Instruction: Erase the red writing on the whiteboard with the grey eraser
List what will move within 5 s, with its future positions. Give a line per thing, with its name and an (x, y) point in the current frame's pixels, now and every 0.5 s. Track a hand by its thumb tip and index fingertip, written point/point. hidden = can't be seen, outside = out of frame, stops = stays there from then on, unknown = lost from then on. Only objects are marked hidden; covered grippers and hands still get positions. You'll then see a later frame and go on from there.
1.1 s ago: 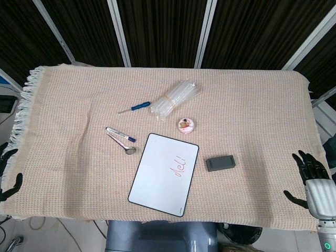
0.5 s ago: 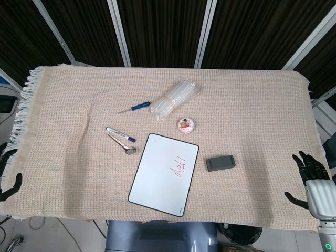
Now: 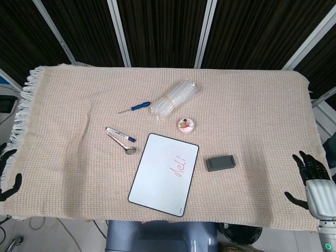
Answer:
grey eraser: (220, 163) (220, 163) (220, 163) (220, 163) (220, 163) (220, 163) (220, 163) (215, 162) (200, 159) (182, 156) (177, 159)
right robot hand: (285, 193)/(293, 155) (273, 188)/(273, 150) (250, 181)/(239, 148) (234, 174)/(224, 150) (226, 171)/(217, 152) (221, 171)/(213, 155) (218, 170)/(212, 157) (213, 169)/(207, 156) (197, 166)/(191, 153) (179, 163)/(173, 150) (175, 166)/(168, 153)

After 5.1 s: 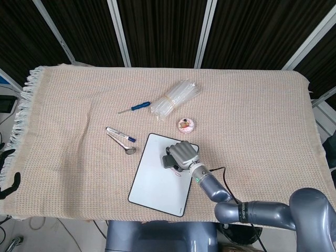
grey eraser: (177, 160) (178, 165) (182, 177) (182, 166) (189, 149) (203, 140) (219, 152) (226, 160) stops
right robot hand: (174, 167)/(168, 154) (176, 172)/(169, 159) (180, 184)/(173, 172) (179, 173)/(173, 160) (185, 155)/(180, 142) (198, 147)/(195, 133) (215, 159)/(211, 145) (225, 173)/(216, 146) (233, 169)/(225, 134) (262, 178)/(261, 140) (283, 193)/(290, 155)

